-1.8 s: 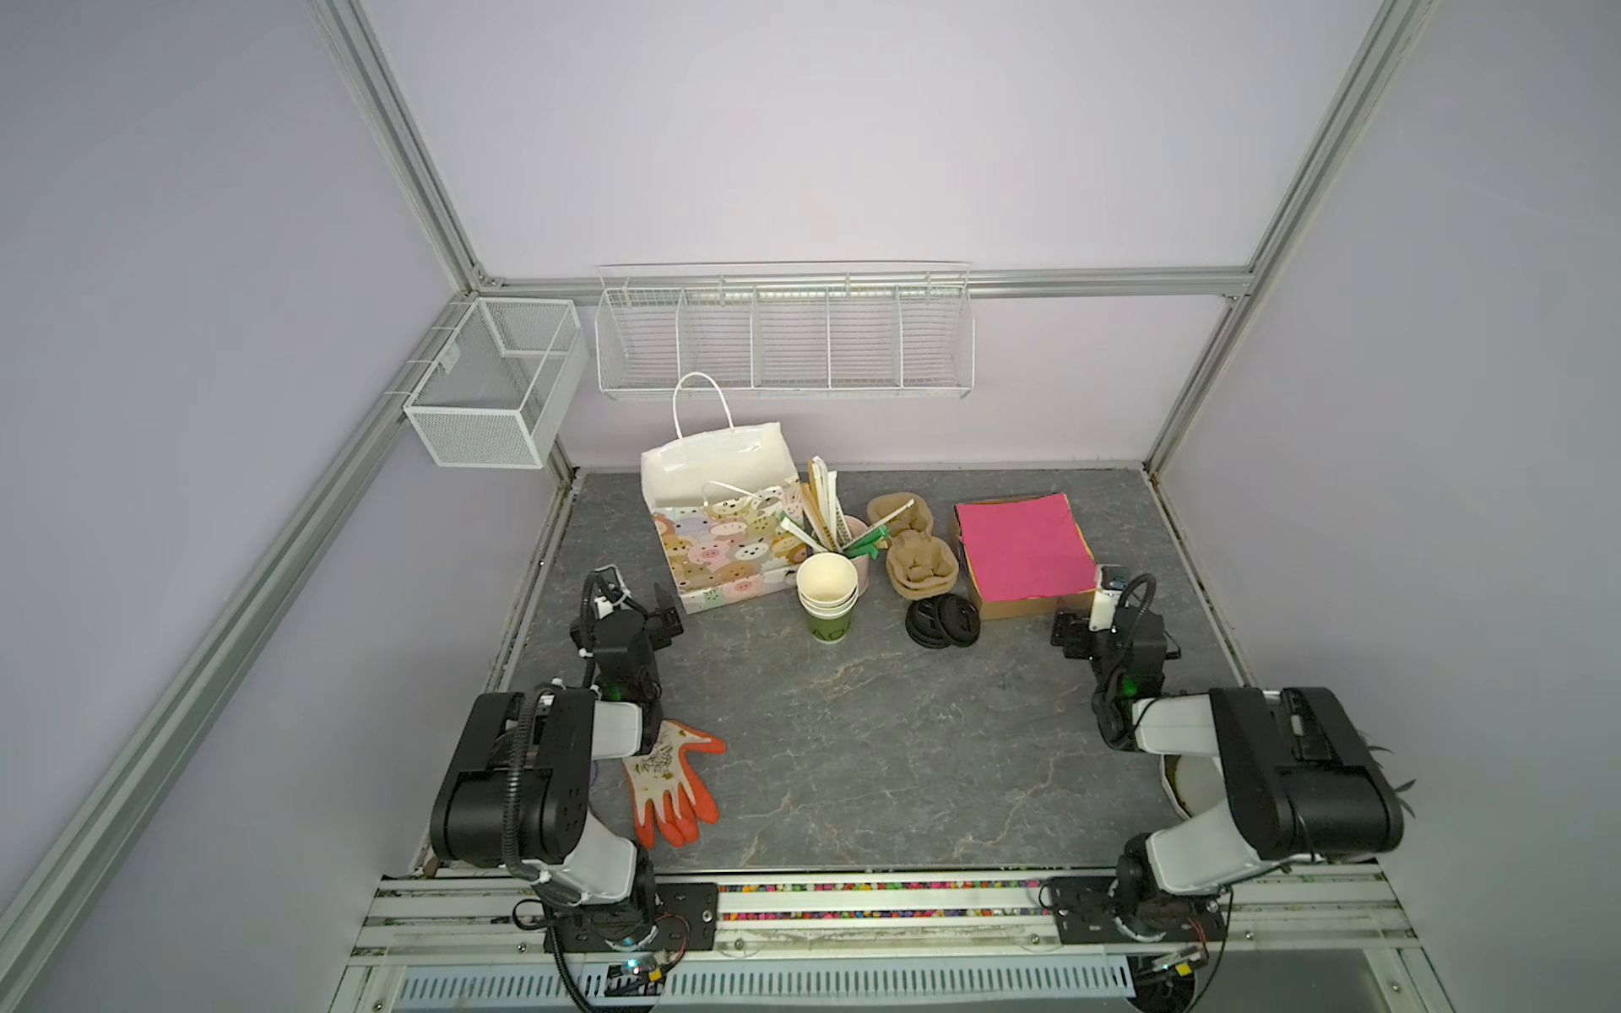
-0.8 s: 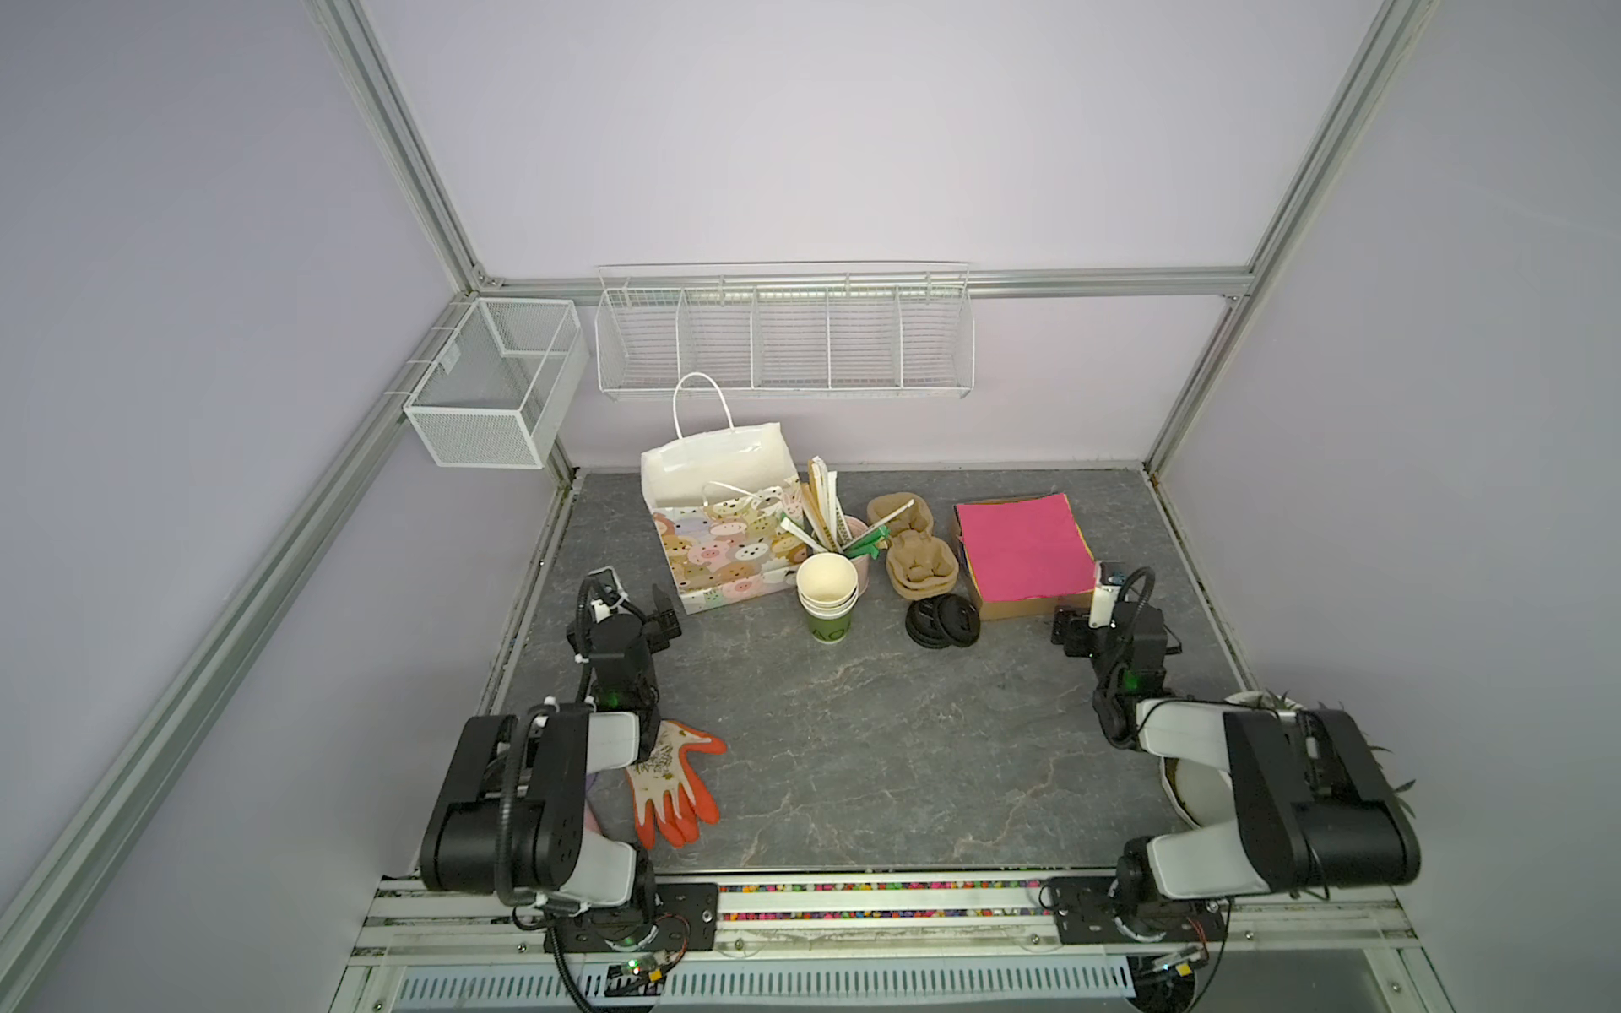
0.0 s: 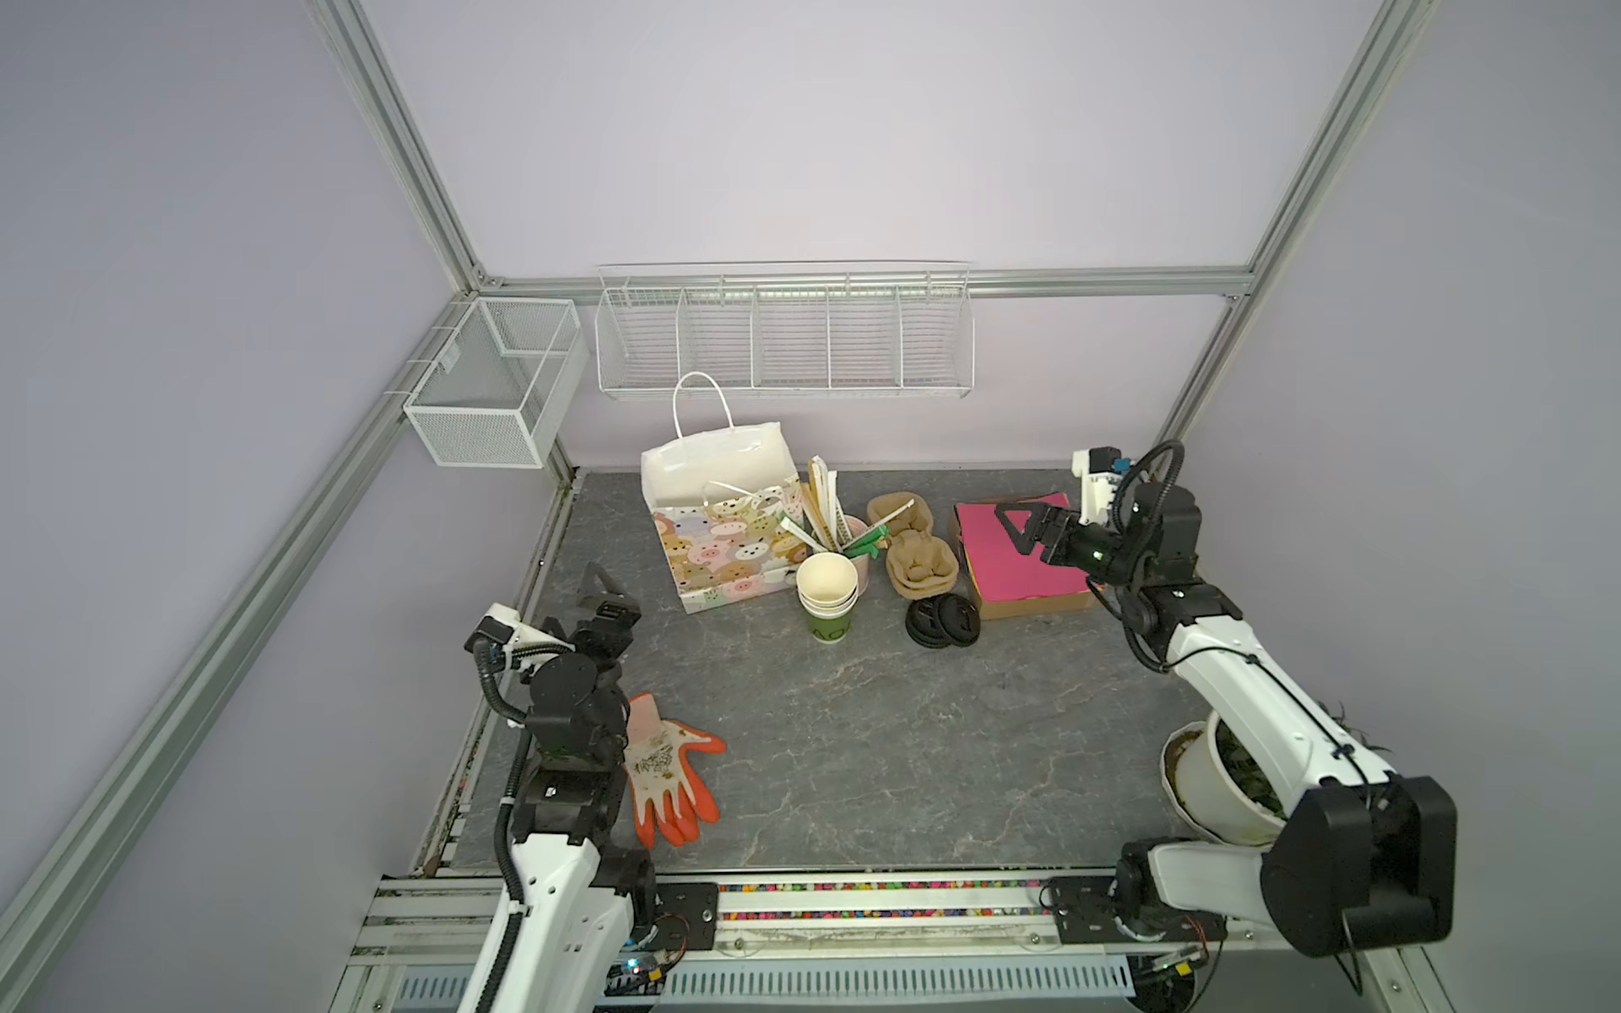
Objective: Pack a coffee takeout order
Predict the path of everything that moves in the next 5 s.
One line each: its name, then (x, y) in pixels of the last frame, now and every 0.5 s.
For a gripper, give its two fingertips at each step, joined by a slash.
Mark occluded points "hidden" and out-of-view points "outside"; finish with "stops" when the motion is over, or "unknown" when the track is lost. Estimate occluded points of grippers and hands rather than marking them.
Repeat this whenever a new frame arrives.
robot's left gripper: (554, 619)/(595, 569) (596, 608)/(644, 561) (585, 599)/(650, 557) (583, 622)/(646, 579) (586, 622)/(649, 579) (594, 622)/(655, 581) (598, 622)/(658, 581) (600, 622)/(659, 582) (601, 622)/(661, 582) (605, 622)/(663, 583) (618, 624)/(675, 587)
robot's right gripper: (995, 509)/(1030, 514) (1040, 518)/(1081, 537) (919, 583)/(974, 581) (841, 598)/(887, 593) (834, 585)/(862, 581) (844, 575)/(859, 573) (845, 581)/(855, 580) (839, 570)/(852, 569) stops

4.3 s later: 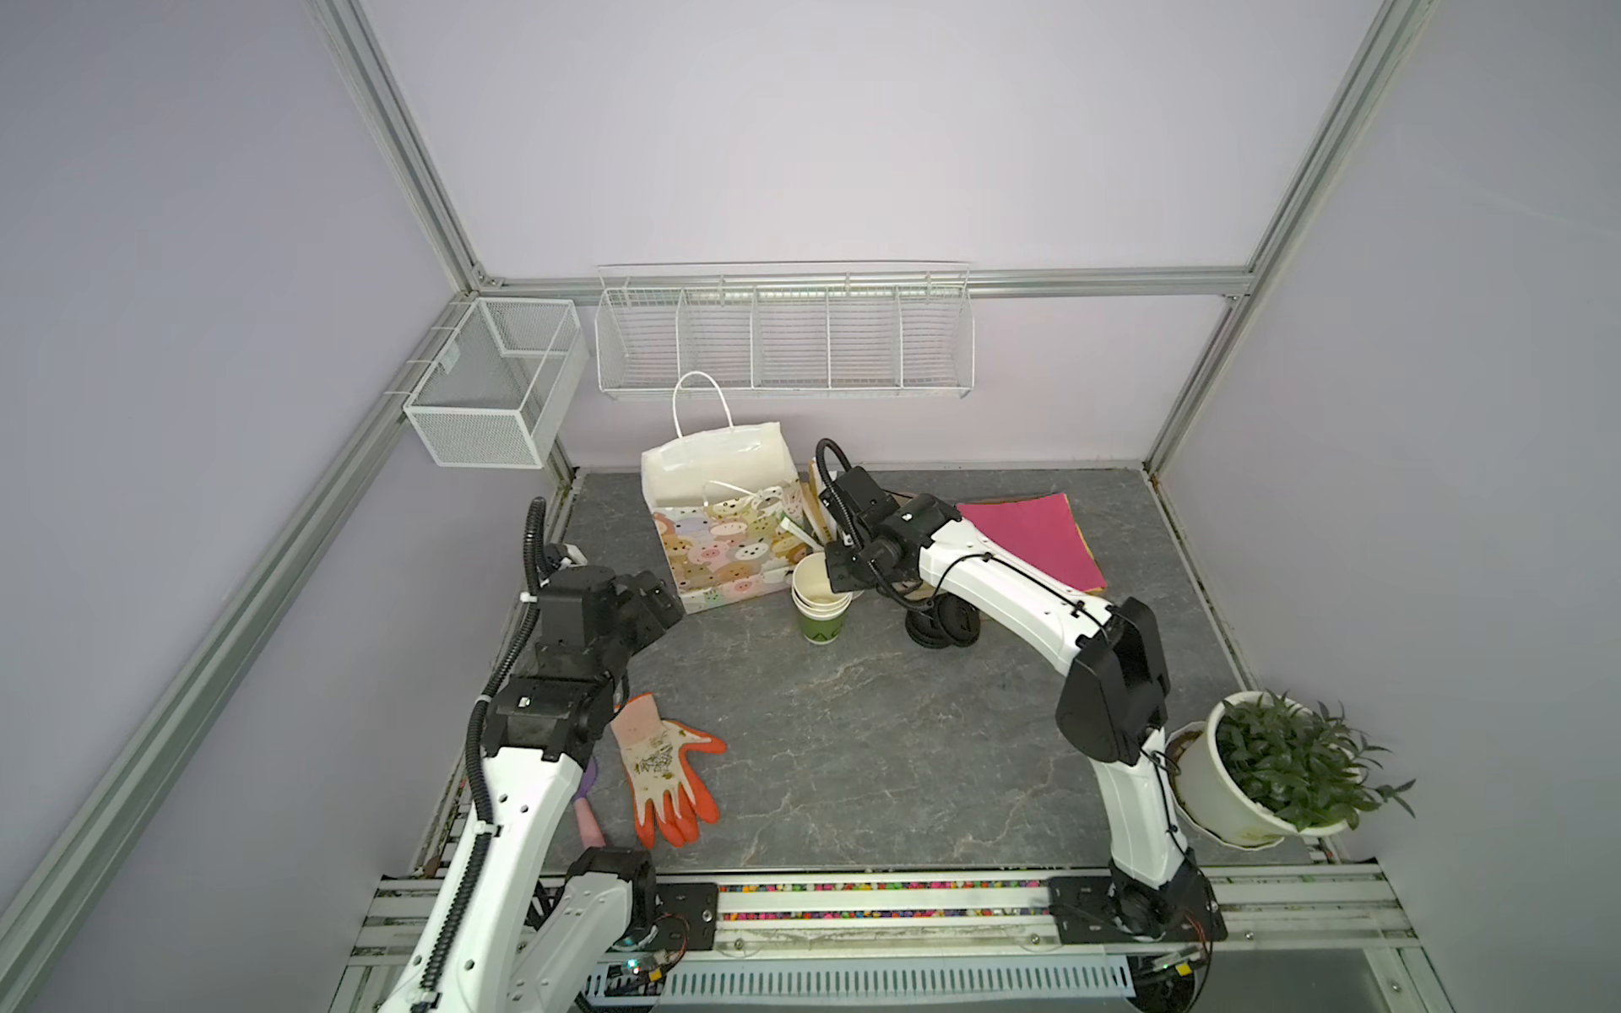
robot's left gripper: (601, 622)/(660, 582) (610, 623)/(668, 584) (643, 628)/(698, 595) (721, 639)/(765, 607) (742, 645)/(780, 610) (752, 648)/(785, 614) (755, 645)/(785, 616) (758, 642)/(786, 618) (758, 640)/(786, 618) (757, 637)/(785, 618) (746, 626)/(776, 606)

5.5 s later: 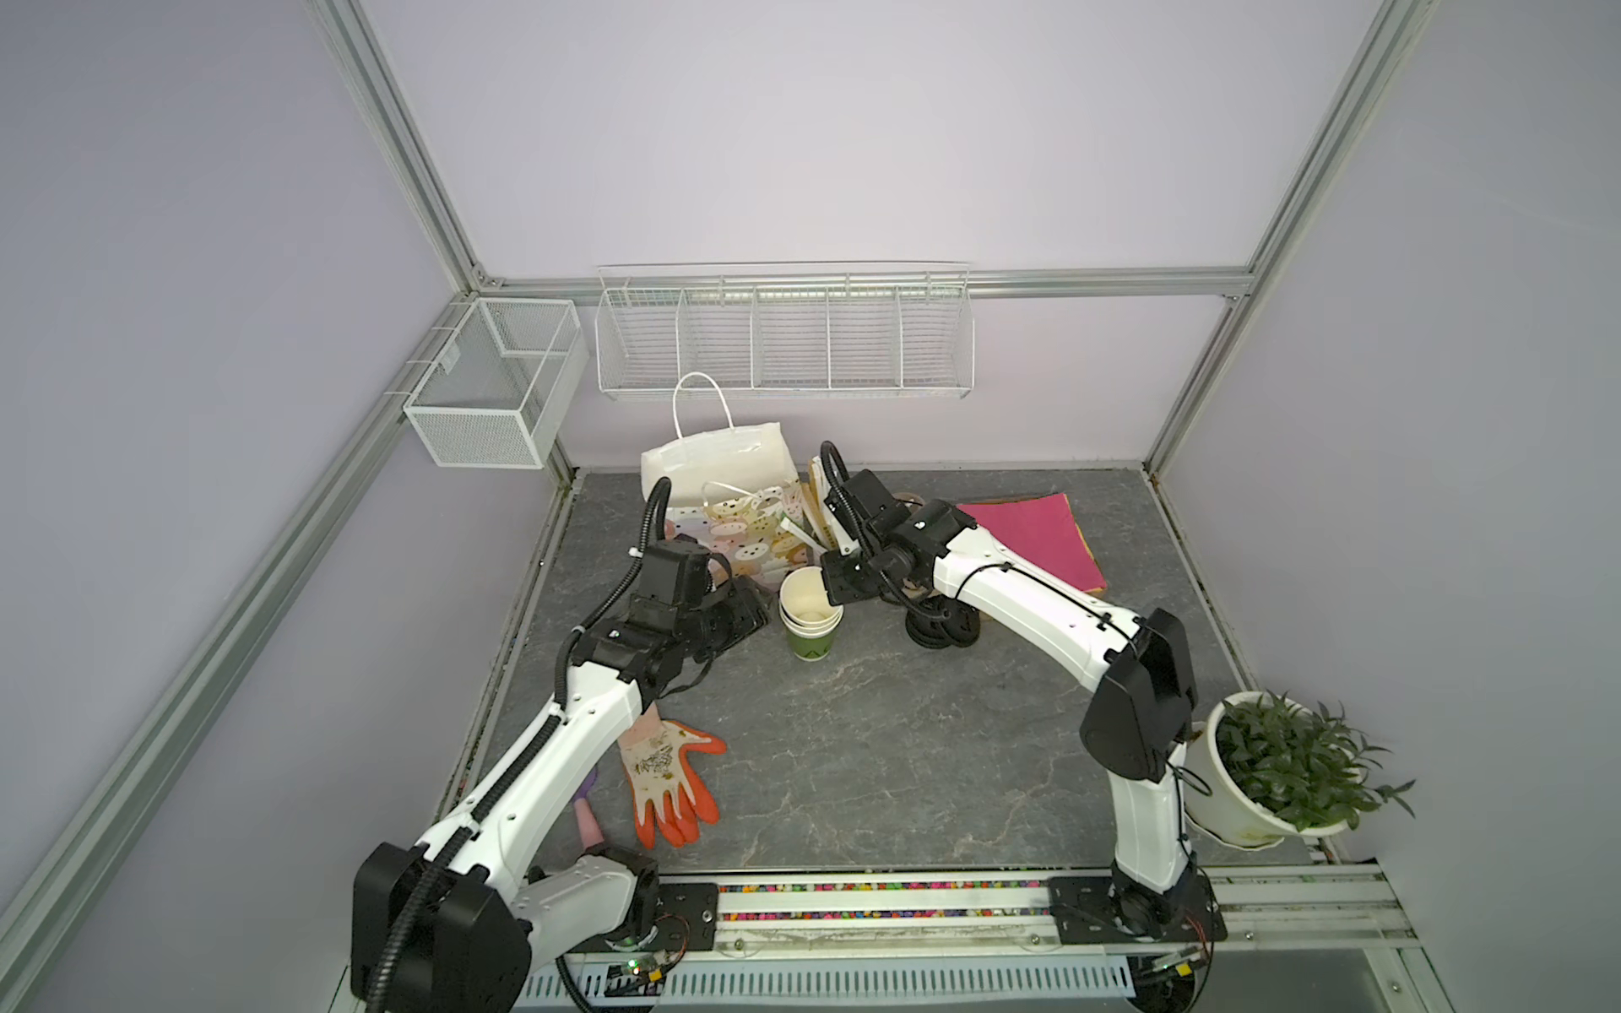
black paper coffee cup: (810, 603) (808, 607) (808, 611) (808, 613) (805, 612) (805, 602) (803, 584) (811, 577) (833, 586) (867, 685) (880, 727)
robot's left gripper: (745, 619)/(774, 599) (765, 605)/(781, 594) (773, 601)/(780, 597) (777, 601)/(778, 600) (776, 598)/(777, 598) (773, 584)/(774, 583) (769, 566)/(770, 565) (761, 541)/(762, 541) (800, 564)/(801, 563) (848, 647)/(849, 647) (872, 668)/(874, 668)
robot's right gripper: (833, 586)/(836, 585) (831, 592)/(833, 591) (828, 594)/(830, 594) (828, 596)/(831, 595) (815, 598)/(840, 592) (843, 567)/(879, 561) (858, 627)/(892, 616) (869, 625)/(904, 613) (933, 616)/(976, 608) (1007, 637)/(1076, 641) (1002, 668)/(1068, 672)

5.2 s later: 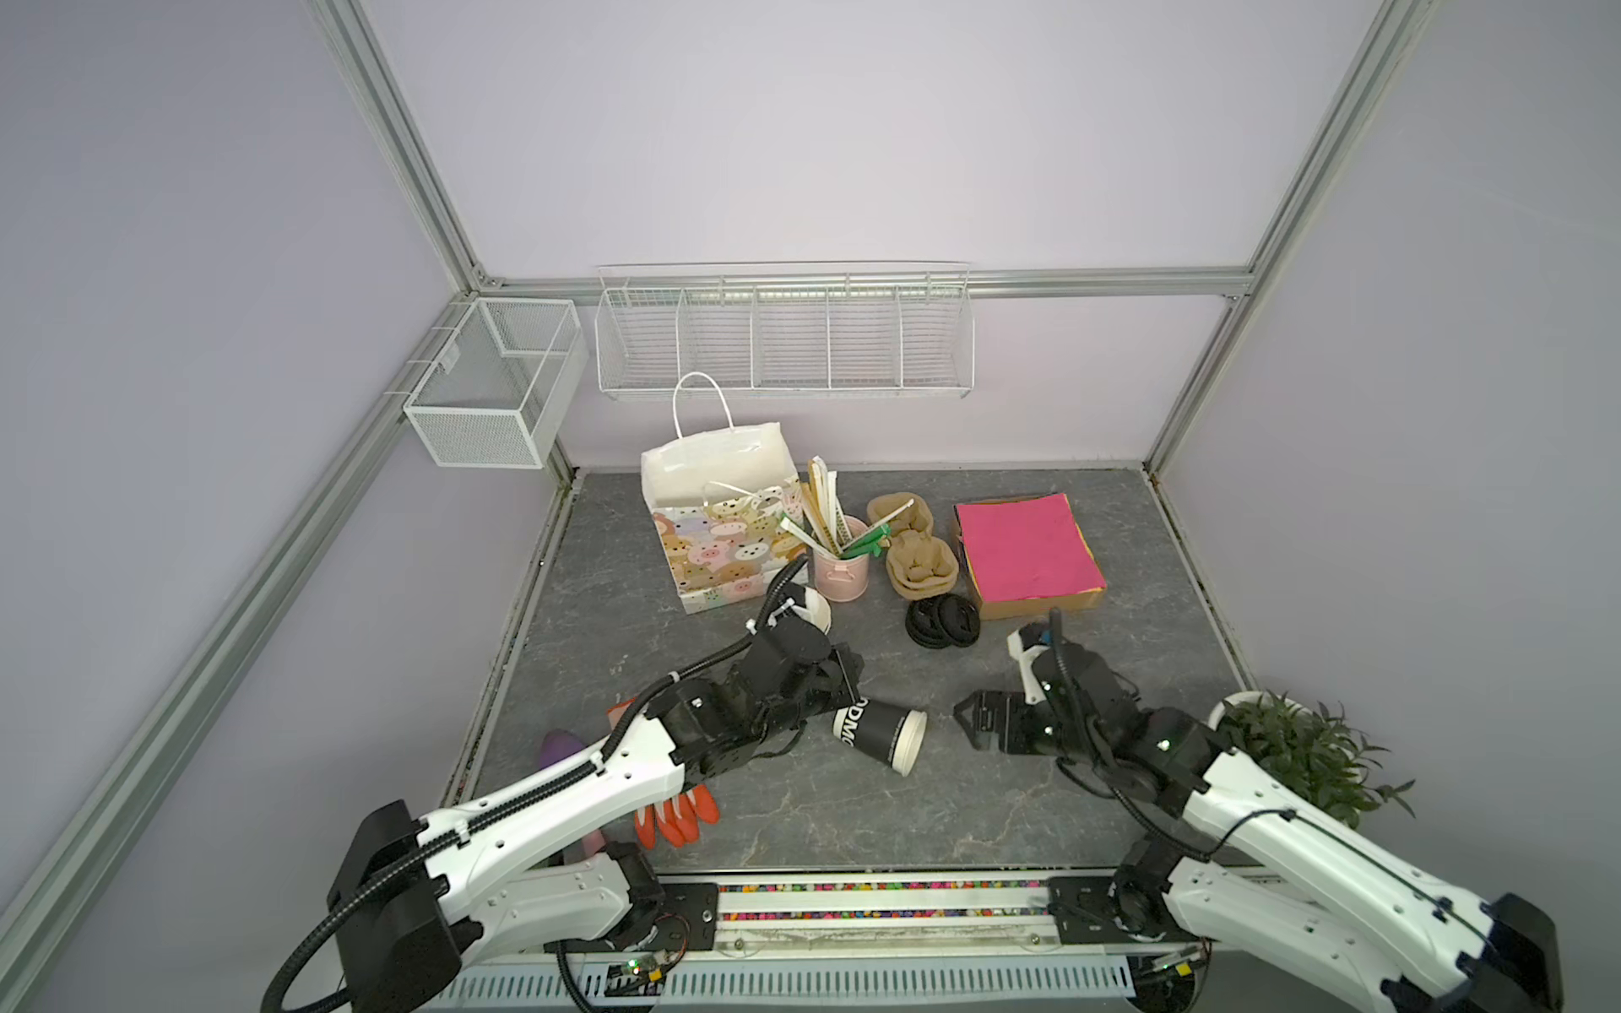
black paper coffee cup: (881, 734) (884, 725) (880, 718) (900, 697) (964, 696) (995, 718) stops
robot's left gripper: (858, 662)/(859, 662) (813, 670)/(813, 669) (756, 665)/(763, 664) (730, 665)/(746, 662) (661, 630)/(723, 622) stops
robot's right gripper: (955, 712)/(1012, 715) (877, 730)/(923, 729) (879, 729)/(899, 728) (889, 719)/(892, 719) (968, 718)/(971, 717) (987, 746)/(990, 744) (976, 749)/(991, 737) (950, 692)/(990, 667) (941, 620)/(988, 617) (936, 604)/(982, 611) (939, 602)/(981, 612)

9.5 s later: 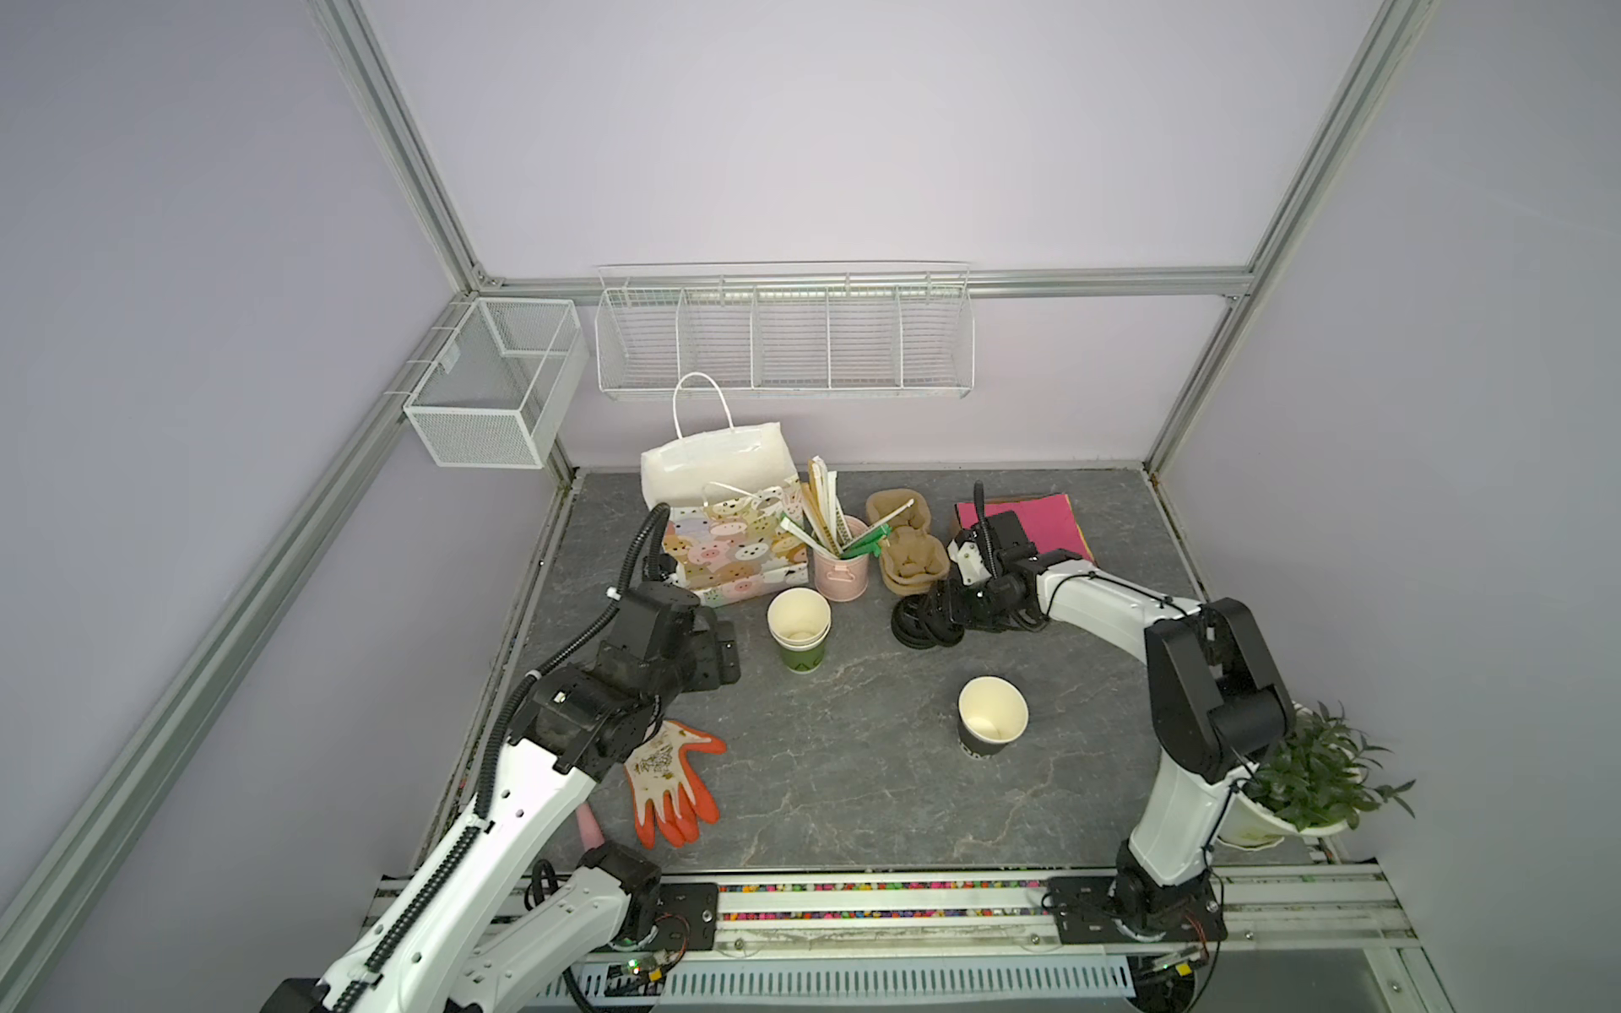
black plastic cup lid: (945, 615) (949, 618) (954, 620) (952, 626) (957, 631) (963, 610) (989, 641) (995, 684) (995, 699) stops
robot's right gripper: (921, 616)/(959, 620) (931, 620)/(975, 624) (929, 621)/(971, 626) (932, 620)/(968, 626) (936, 628)/(972, 630) (939, 606)/(978, 605) (970, 638)/(1014, 634) (972, 682)/(1017, 672) (970, 700)/(1015, 687) stops

